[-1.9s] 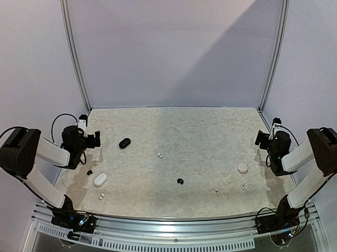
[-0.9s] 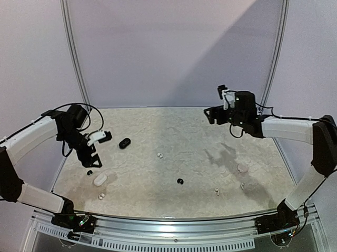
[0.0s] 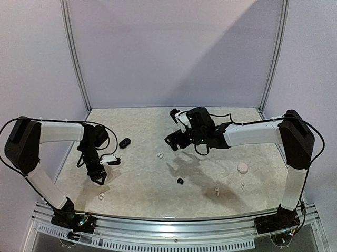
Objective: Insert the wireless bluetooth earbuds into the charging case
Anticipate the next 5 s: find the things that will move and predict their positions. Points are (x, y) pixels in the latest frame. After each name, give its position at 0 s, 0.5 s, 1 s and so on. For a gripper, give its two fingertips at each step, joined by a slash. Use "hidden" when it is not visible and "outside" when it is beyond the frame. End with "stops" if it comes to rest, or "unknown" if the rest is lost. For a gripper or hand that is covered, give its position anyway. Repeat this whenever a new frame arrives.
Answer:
white oval charging case: (100, 180) (103, 172) (110, 138) (129, 131) (133, 130) (134, 130) (140, 131) (139, 102) (136, 99) (135, 99) (135, 102)
robot's left gripper: (97, 174)/(102, 185) (99, 178)/(102, 184) (109, 140)/(111, 148) (129, 129)/(131, 138) (133, 127)/(135, 136) (133, 126)/(135, 136) (129, 121)/(135, 142) (131, 121)/(131, 131) (134, 107)/(133, 114) (133, 104)/(133, 107) (133, 105)/(133, 108)
robot's right gripper: (166, 140)/(182, 130) (165, 137)/(181, 128) (162, 114)/(173, 113) (138, 124)/(146, 127) (134, 126)/(138, 128) (135, 127)/(138, 128) (141, 132)/(143, 132) (143, 98)/(145, 96) (141, 97)/(141, 95) (140, 100)/(140, 97) (139, 102)/(141, 96)

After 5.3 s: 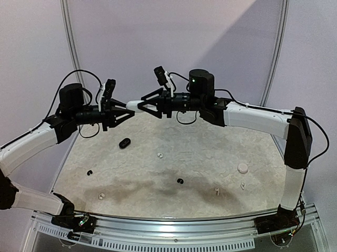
white oval charging case: (136, 106) (137, 113) (137, 118) (136, 124) (136, 126) (136, 126) (136, 129) (135, 133) (135, 132) stops
robot's left gripper: (133, 109)/(134, 113) (134, 120)/(134, 125) (132, 127)/(133, 131) (132, 127)/(133, 130) (132, 127)/(133, 131) (132, 128)/(133, 132) (131, 128)/(131, 134) (131, 135)/(131, 140) (131, 133)/(131, 138) (132, 133)/(132, 139) (133, 130)/(134, 138)
robot's right gripper: (139, 106)/(142, 100) (138, 103)/(143, 98) (155, 96)/(162, 95) (146, 117)/(152, 110) (140, 119)/(145, 108) (138, 130)/(142, 117) (137, 131)/(141, 120) (137, 128)/(141, 117) (139, 127)/(141, 121) (140, 127)/(140, 125) (140, 124)/(140, 122)

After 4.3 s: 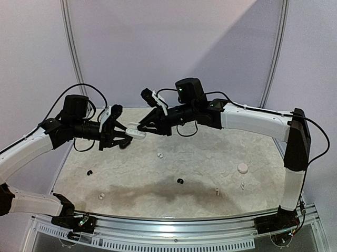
white oval charging case: (136, 131) (136, 130) (136, 129) (135, 126) (132, 122) (127, 121) (126, 121) (126, 121) (127, 121) (133, 127) (136, 132)
white clip earbud: (160, 155) (160, 155) (160, 155) (160, 155) (160, 155) (160, 155) (160, 155) (160, 155) hidden (161, 96) (144, 113)
robot's left gripper: (131, 133)/(132, 138) (132, 132)/(134, 140) (133, 131)/(134, 135) (133, 129)/(134, 133) (128, 124)/(129, 127) (123, 125)/(126, 127) (123, 124)/(126, 126) (123, 124)/(126, 126) (123, 124)/(126, 127) (130, 130)/(130, 134) (134, 134)/(134, 139)
robot's right gripper: (139, 128)/(140, 125) (140, 126)/(140, 123) (139, 124)/(140, 122) (140, 123)/(142, 117) (147, 100)/(152, 98) (161, 142)/(165, 141) (161, 152)/(164, 150) (158, 156)/(162, 155) (158, 157)/(159, 157) (163, 117)/(163, 116) (147, 115)/(147, 113)

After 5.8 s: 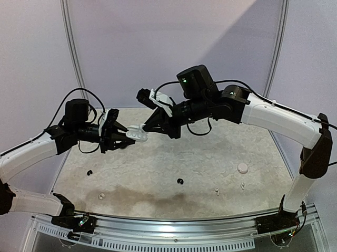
white oval charging case: (137, 133) (137, 133) (137, 131) (137, 132) (137, 133) (137, 133) (130, 122) (103, 113) (94, 119) (94, 123) (94, 123)
white clip earbud: (142, 127) (141, 129) (141, 130) (141, 132) (141, 134) (141, 134) (133, 121) (106, 112) (97, 118) (97, 122) (97, 122)
robot's left gripper: (135, 135)/(134, 141) (135, 135)/(134, 141) (135, 133)/(135, 138) (135, 133)/(135, 138) (135, 135)/(135, 140) (135, 135)/(135, 140) (130, 125)/(131, 128) (100, 115)/(103, 116) (92, 124)/(96, 124) (93, 128)/(96, 129) (93, 128)/(96, 129)
robot's right gripper: (144, 129)/(144, 127) (144, 129)/(144, 128) (143, 131)/(144, 130) (144, 132)/(144, 131) (145, 134)/(145, 133) (145, 140)/(145, 131) (144, 116)/(147, 106) (128, 121)/(134, 112) (100, 189)/(106, 175) (100, 199)/(105, 186) (99, 200)/(101, 193)

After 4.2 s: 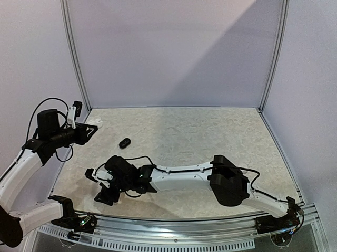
white oval charging case: (94, 123) (94, 123) (94, 123) (96, 124) (103, 129) (107, 133) (108, 133) stops
white clip earbud: (97, 122) (97, 122) (97, 122) (99, 123) (106, 128) (111, 132) (112, 133) stops
robot's left gripper: (93, 127)/(96, 128) (93, 128)/(96, 128) (93, 128)/(96, 129) (94, 129)/(97, 130) (100, 134)/(103, 135) (106, 137)/(109, 139) stops
robot's right gripper: (97, 198)/(102, 184) (99, 200)/(103, 189) (100, 199)/(102, 194) (122, 193)/(125, 189) (152, 188)/(157, 185) (151, 191)/(163, 184) (151, 166)/(160, 160) (155, 178)/(158, 174) (157, 186)/(159, 182) (157, 189)/(158, 187) (157, 190)/(158, 189)

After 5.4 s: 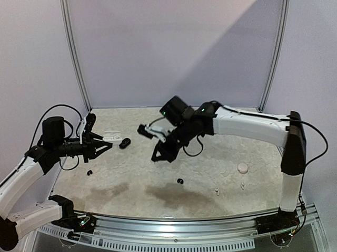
white oval charging case: (112, 138) (121, 149) (122, 152) (123, 154) (123, 154) (123, 152) (123, 151) (121, 153) (121, 153) (150, 144) (193, 130)
white clip earbud: (116, 138) (125, 150) (126, 153) (127, 155) hidden (127, 152) (127, 152) hidden hidden hidden hidden
white clip earbud: (154, 161) (119, 125) (115, 148) (116, 152) (116, 153) (118, 152) (118, 151) hidden hidden hidden hidden
robot's left gripper: (110, 142)/(112, 145) (119, 151)/(119, 156) (121, 153)/(120, 159) (121, 155)/(121, 161) (121, 155)/(121, 161) (121, 153)/(121, 158) (118, 151)/(119, 157) (118, 150)/(119, 156) (119, 154)/(119, 160) (118, 142)/(121, 159) (95, 146)/(112, 150)
robot's right gripper: (153, 159)/(154, 159) (119, 122)/(119, 121) (115, 147)/(115, 146) (118, 151)/(118, 150) (118, 155)/(119, 149) (117, 152)/(118, 144) (121, 126)/(124, 122) (132, 157)/(139, 145) (124, 157)/(128, 147) (131, 148)/(133, 145) (199, 137)/(202, 139)

